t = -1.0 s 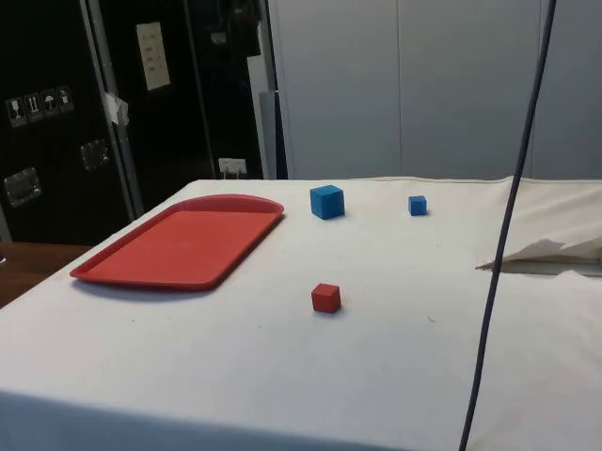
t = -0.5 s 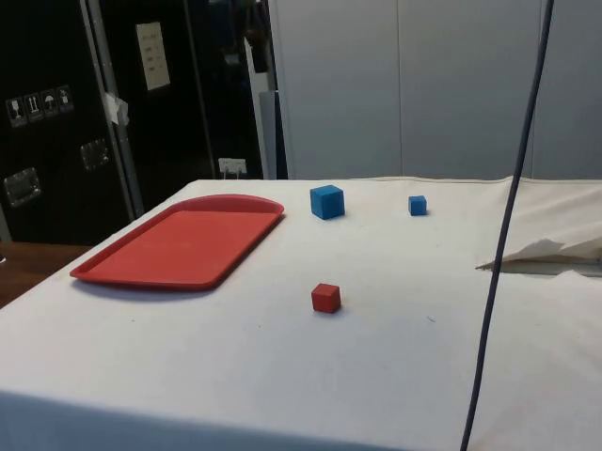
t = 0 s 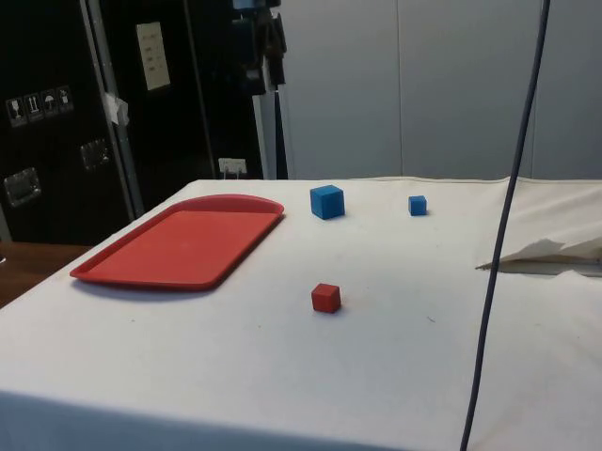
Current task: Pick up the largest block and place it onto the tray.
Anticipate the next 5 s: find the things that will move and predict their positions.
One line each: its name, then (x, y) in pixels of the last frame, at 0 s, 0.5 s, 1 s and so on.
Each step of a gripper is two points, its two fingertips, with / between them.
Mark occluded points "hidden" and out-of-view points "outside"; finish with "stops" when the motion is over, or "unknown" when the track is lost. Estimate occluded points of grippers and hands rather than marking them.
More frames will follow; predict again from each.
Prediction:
large blue block: (327, 202) (327, 202) (327, 202) (327, 202) (327, 202) (327, 202) (327, 202) (327, 202) (328, 201) (319, 191) (304, 172)
black robot gripper: (257, 93)/(277, 84) (279, 108)/(295, 96) (297, 121)/(310, 108) (307, 134)/(316, 120) (309, 156)/(315, 139) (314, 176)/(317, 159) (321, 194)/(322, 177) (326, 203)/(327, 187) (326, 203)/(327, 189) (318, 194)/(319, 180) (302, 175)/(304, 161)

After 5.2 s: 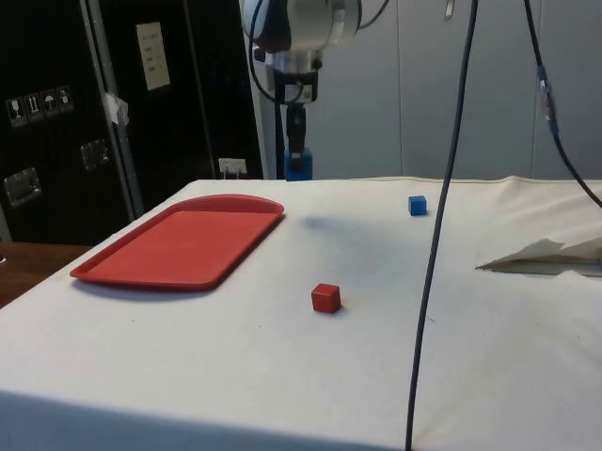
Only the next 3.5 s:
large blue block: (298, 164) (272, 163) (246, 166) (221, 175) (210, 199) (204, 222) (202, 231) (202, 231)
black robot gripper: (296, 168)/(298, 154) (269, 166)/(272, 153) (243, 169)/(247, 156) (217, 178)/(222, 164) (204, 204)/(210, 189) (198, 221)/(205, 203) (197, 227)/(204, 207) (195, 214)/(202, 194)

